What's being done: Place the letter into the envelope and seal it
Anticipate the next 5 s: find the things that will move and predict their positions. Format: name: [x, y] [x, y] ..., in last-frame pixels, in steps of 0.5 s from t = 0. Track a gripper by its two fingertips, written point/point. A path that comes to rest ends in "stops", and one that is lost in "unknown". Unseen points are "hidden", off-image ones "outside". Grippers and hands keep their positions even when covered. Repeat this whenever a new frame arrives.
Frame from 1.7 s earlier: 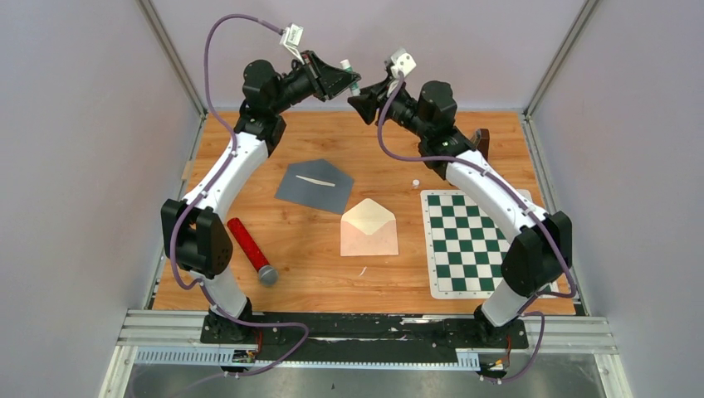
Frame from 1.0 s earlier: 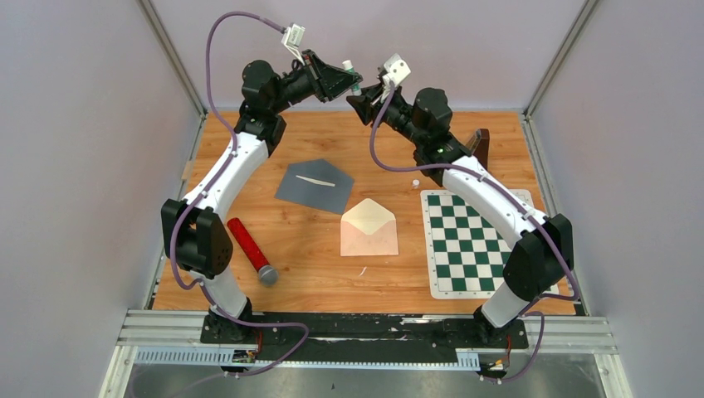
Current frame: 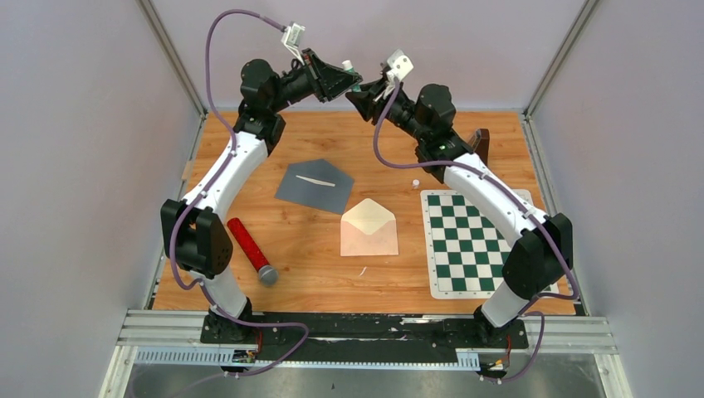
robot's right gripper: [347, 94]/[352, 89] [356, 104]/[355, 100] [343, 116]/[360, 98] [349, 95]/[366, 83] [345, 88]/[363, 76] [345, 90]/[362, 79] [350, 85]/[356, 81] [360, 105]/[359, 101] [354, 112]/[367, 100] [357, 96]/[370, 86] [353, 91]/[364, 81]

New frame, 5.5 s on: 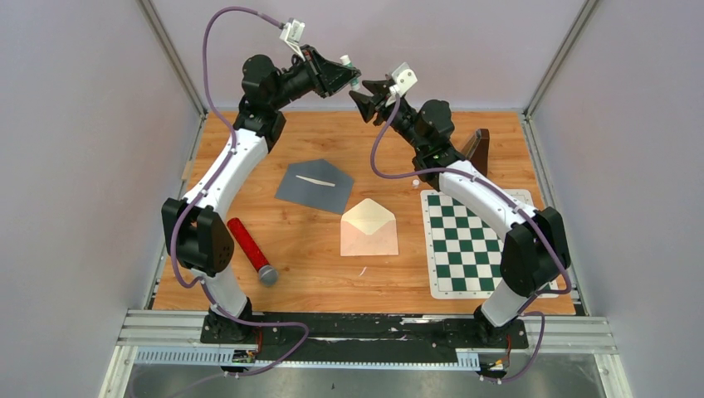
robot's right gripper: [350, 92]/[360, 83] [349, 90]/[355, 85] [348, 86]/[349, 82] [361, 103]/[358, 99] [331, 127]/[349, 100] [341, 90]/[358, 75] [339, 85]/[353, 73] [341, 83]/[349, 76] [343, 81]/[348, 77] [350, 104]/[349, 101] [363, 108]/[371, 99]

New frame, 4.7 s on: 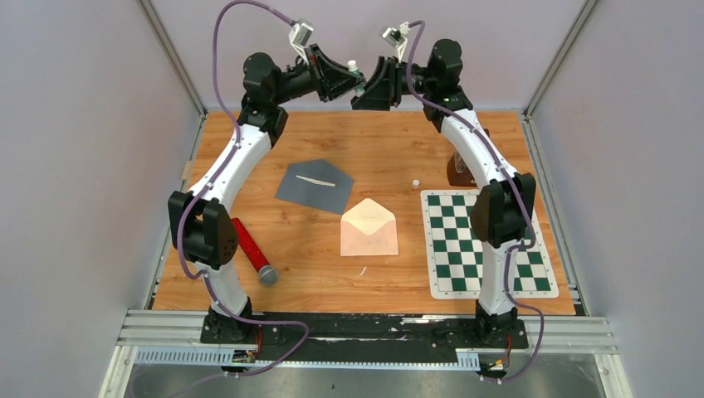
white and green glue stick: [356, 78] [345, 65] [344, 65] [344, 66] [348, 69] [354, 75] [358, 77] [345, 67] [337, 62] stops
robot's left gripper: [362, 75]/[363, 77] [351, 61]/[354, 63] [351, 65]/[354, 66] [351, 64]/[354, 65] [351, 64]/[354, 65] [363, 64]/[364, 67] [366, 76]/[367, 79] [344, 57]/[347, 56] stops
robot's right gripper: [354, 104]/[353, 100] [357, 98]/[366, 89] [351, 89]/[359, 80] [347, 86]/[354, 78] [347, 80]/[349, 78] [349, 88]/[349, 85] [352, 99]/[352, 95] [337, 100]/[351, 84] [340, 81]/[355, 70] [335, 85]/[348, 74] [333, 74]/[343, 68]

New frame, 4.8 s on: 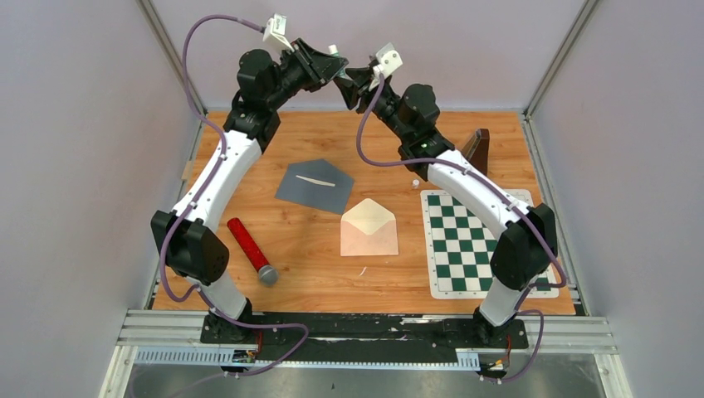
white and green glue stick: [338, 64] [337, 63] [337, 63] [342, 64] [351, 69] [355, 81] [337, 69] [336, 69] [336, 69] [336, 73] [337, 76]
robot's left gripper: [342, 61]/[346, 59] [342, 60]/[345, 58] [342, 60]/[345, 58] [342, 62]/[345, 60] [359, 66]/[361, 67] [361, 75]/[363, 77] [341, 67]/[344, 64] stops
robot's right gripper: [335, 78]/[345, 70] [333, 79]/[344, 72] [335, 78]/[342, 74] [335, 81]/[341, 77] [344, 92]/[346, 88] [349, 110]/[347, 102] [331, 106]/[354, 80] [334, 87]/[352, 72] [336, 86]/[345, 79] stops

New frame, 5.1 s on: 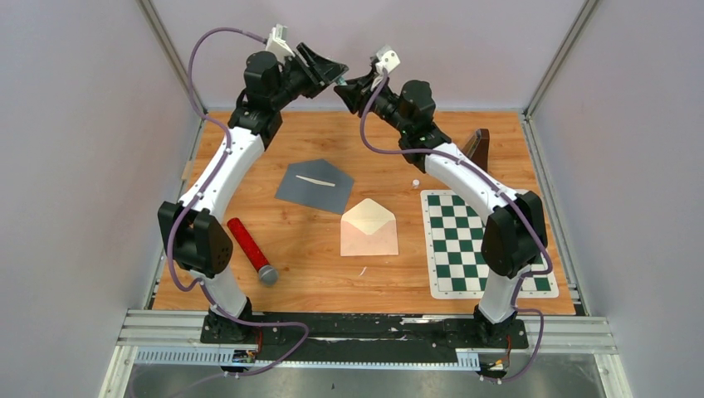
white and green glue stick: [338, 77] [369, 123] [362, 144] [359, 145] [360, 144] [360, 144] [355, 134] hidden hidden hidden hidden
robot's left gripper: [336, 72]/[344, 65] [309, 128]/[321, 152] [352, 136]/[352, 153] [356, 140]/[356, 144] [354, 133]/[354, 141] [353, 133]/[353, 139] [350, 131]/[351, 135] [353, 127]/[355, 132] [357, 133]/[359, 138] stops
robot's right gripper: [338, 87]/[343, 83] [374, 134]/[377, 130] [363, 151]/[365, 148] [360, 153]/[362, 150] [361, 152]/[363, 149] [361, 152]/[363, 149] [358, 144]/[365, 137] [357, 132]/[364, 128] stops

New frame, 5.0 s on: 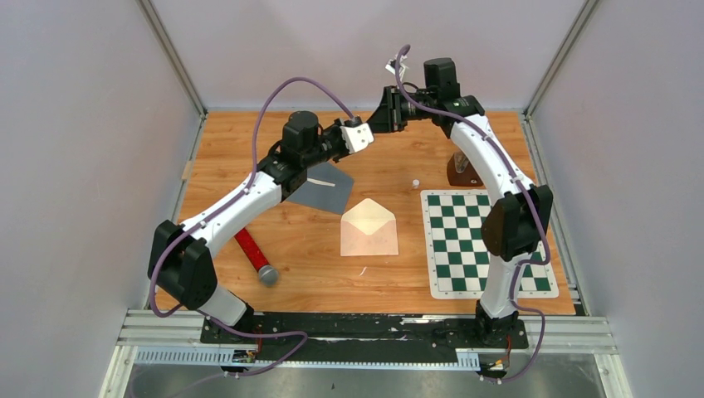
white and green glue stick: hidden [378, 142] [385, 161] [391, 179] [392, 192] [391, 201] [391, 205] [384, 209] [376, 212] [373, 211] hidden
robot's left gripper: [361, 131]/[363, 135] [330, 128]/[343, 143] [339, 188]/[345, 197] [359, 196]/[363, 202] [368, 202]/[368, 202] [357, 194]/[357, 194] [337, 178]/[339, 178] [361, 199]/[361, 199] [366, 208]/[366, 208] stops
robot's right gripper: [360, 131]/[363, 130] [379, 142]/[382, 140] [387, 176]/[390, 172] [394, 184]/[397, 180] [395, 192]/[398, 187] [393, 203]/[396, 198] [388, 209]/[391, 205] [383, 212]/[387, 207] [375, 217]/[378, 213] stops

